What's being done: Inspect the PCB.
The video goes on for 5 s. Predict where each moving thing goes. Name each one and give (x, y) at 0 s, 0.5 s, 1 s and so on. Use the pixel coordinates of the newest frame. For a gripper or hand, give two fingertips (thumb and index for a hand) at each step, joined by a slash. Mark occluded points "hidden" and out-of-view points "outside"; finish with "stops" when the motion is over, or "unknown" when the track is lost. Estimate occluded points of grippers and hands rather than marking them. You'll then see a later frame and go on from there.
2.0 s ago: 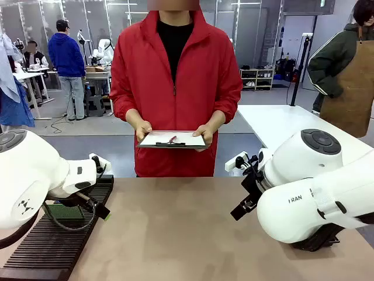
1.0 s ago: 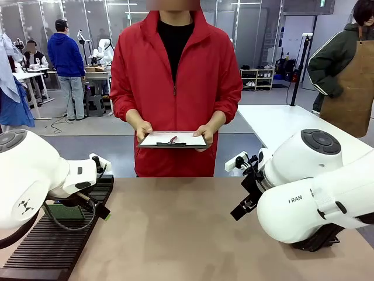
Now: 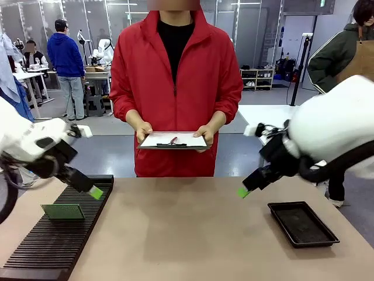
robot's left gripper: (98, 195)/(84, 188) (33, 176)/(40, 183) outside outside outside outside outside (24, 194)/(13, 173) (32, 197)/(23, 175) (27, 207)/(30, 182) (34, 219)/(41, 194)
robot's right gripper: (259, 188)/(241, 193) (298, 186)/(297, 174) (362, 208)/(371, 189) outside outside stops

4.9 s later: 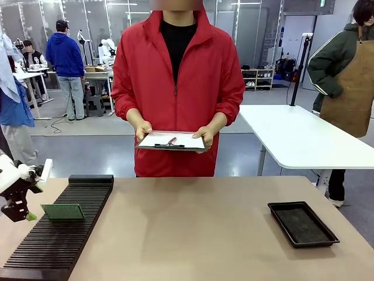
green circuit board: (63, 212) (63, 212) (63, 212) (63, 212) (63, 212) (62, 205) (55, 185) (63, 178) (78, 167) (103, 154) (115, 147)
robot's left gripper: (32, 217)/(39, 192) (41, 218)/(48, 194) (46, 217)/(50, 201) (51, 212)/(53, 207) (50, 214)/(51, 213) (48, 211)/(48, 210) (40, 195)/(40, 194) (49, 194)/(49, 194) (61, 191)/(61, 190) (102, 167)/(102, 167) (114, 151)/(114, 152)

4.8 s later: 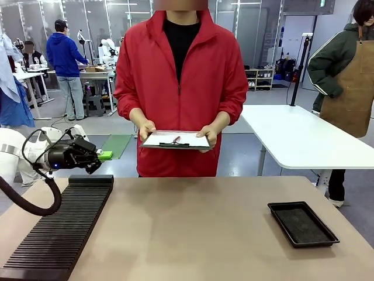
green circuit board: (115, 147) (115, 148) (115, 149) (115, 149) (115, 149) (115, 149) (115, 149) (115, 149) (115, 149) (122, 140) (133, 126)
clipboard with paper and pen: (176, 139) (176, 139) (175, 138) (176, 137) (178, 135) (185, 133) (189, 133) stops
hand on the left: (154, 131)/(144, 141) (153, 129)/(144, 141) (153, 128)/(144, 140) (154, 127)/(145, 140) (152, 127)/(146, 139) (134, 131)/(138, 139) (112, 139)/(124, 141) (112, 143)/(110, 144) (116, 142)/(105, 146) (122, 134)/(113, 139) (132, 121)/(128, 126)
hand on the right: (198, 135)/(200, 151) (197, 134)/(200, 150) (198, 133)/(199, 149) (201, 133)/(199, 148) (202, 130)/(200, 145) (207, 128)/(205, 143) (212, 128)/(209, 142) (209, 124)/(206, 139) (210, 122)/(206, 137) (211, 124)/(207, 139) (210, 125)/(207, 140)
robot's left gripper: (113, 155)/(114, 156) (115, 153)/(115, 154) (116, 154)/(116, 155) (116, 154)/(116, 155) (116, 154)/(116, 155) (116, 154)/(116, 155) (116, 154)/(116, 155) (116, 154)/(116, 155) (117, 154)/(117, 155) (115, 148)/(117, 161) (113, 147)/(116, 164)

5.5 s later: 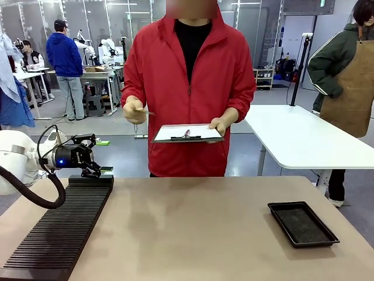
green circuit board: (144, 112) (167, 98) (192, 92) (191, 91) (191, 96) (194, 107) (191, 103) (187, 98) (189, 100) (192, 103) (201, 112)
clipboard with paper and pen: (188, 133) (189, 131) (189, 132) (190, 131) (188, 132) (187, 133) (186, 133) (186, 133) (185, 133) (187, 133) (197, 135)
hand on the left: (142, 108)/(143, 114) (160, 94)/(162, 101) (181, 87)/(181, 93) (179, 89)/(180, 94) (179, 92)/(180, 98) (183, 100)/(185, 107) (177, 101)/(181, 106) (172, 101)/(176, 105) (173, 101)/(180, 105) (175, 102)/(183, 106) (188, 106)/(195, 108)
hand on the right: (210, 127)/(207, 142) (211, 125)/(207, 140) (211, 125)/(207, 140) (211, 125)/(207, 139) (211, 125)/(208, 140) (210, 126)/(209, 142) (209, 126)/(208, 141) (209, 126)/(208, 141) (208, 125)/(207, 141) (210, 126)/(209, 141) (218, 128)/(217, 142)
robot's left gripper: (110, 145)/(113, 168) (110, 145)/(113, 168) (110, 145)/(113, 168) (110, 145)/(113, 168) (80, 147)/(84, 172) outside outside stops

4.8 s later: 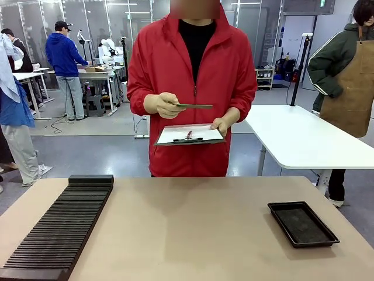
green circuit board: (193, 106) (213, 121) (230, 108) (244, 124) (241, 121) (240, 124) (238, 124) (240, 122) stops
clipboard with paper and pen: (189, 134) (208, 136) (216, 137) (216, 139) (208, 139) (210, 138) (216, 138) stops
hand on the left: (178, 103)/(185, 108) (203, 109)/(209, 108) (222, 103)/(224, 106) (237, 117)/(233, 126) (234, 119)/(232, 126) (233, 121)/(232, 128) (230, 120)/(231, 127) (233, 120)/(232, 127) stops
hand on the right: (212, 127)/(212, 142) (227, 129)/(226, 143) (233, 130)/(232, 144) (233, 129)/(228, 146) (230, 132)/(222, 146) (232, 134)/(224, 147) (235, 133)/(229, 148) stops
robot's right gripper: outside outside outside outside outside outside (345, 156)/(359, 114) (290, 143)/(295, 103) (259, 145)/(259, 109) (251, 138)/(251, 103) (244, 135)/(243, 107)

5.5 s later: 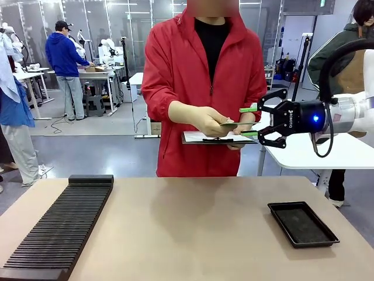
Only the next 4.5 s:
green circuit board: (240, 124) (239, 123) (238, 123) (238, 124) (238, 124) (238, 124) (238, 124) (238, 124) (266, 146) (293, 168)
clipboard with paper and pen: (217, 138) (217, 136) (217, 136) (216, 135) (216, 135) (212, 136) (207, 138) (202, 139) (200, 135) (198, 131)
hand on the left: (233, 121)/(232, 127) (232, 119)/(229, 127) (231, 118)/(228, 127) (231, 119)/(228, 128) (231, 119)/(228, 128) (225, 116)/(226, 133) (218, 113)/(223, 139) (211, 110)/(220, 145) (204, 114)/(211, 135) (196, 118)/(202, 126)
hand on the right: (236, 133)/(229, 148) (236, 132)/(228, 146) (235, 131)/(228, 146) (235, 131)/(228, 145) (234, 131)/(227, 145) (226, 130)/(223, 145) (217, 130)/(219, 144) (208, 130)/(214, 143) (212, 128)/(213, 139) (217, 127)/(211, 134)
robot's right gripper: (239, 128)/(239, 117) (238, 126)/(238, 123) (237, 125)/(237, 124) (238, 126)/(237, 125) (238, 126)/(237, 125) (238, 126)/(237, 125) (238, 126)/(237, 125) (238, 126)/(238, 125) (248, 133)/(248, 132) (303, 172)/(303, 171)

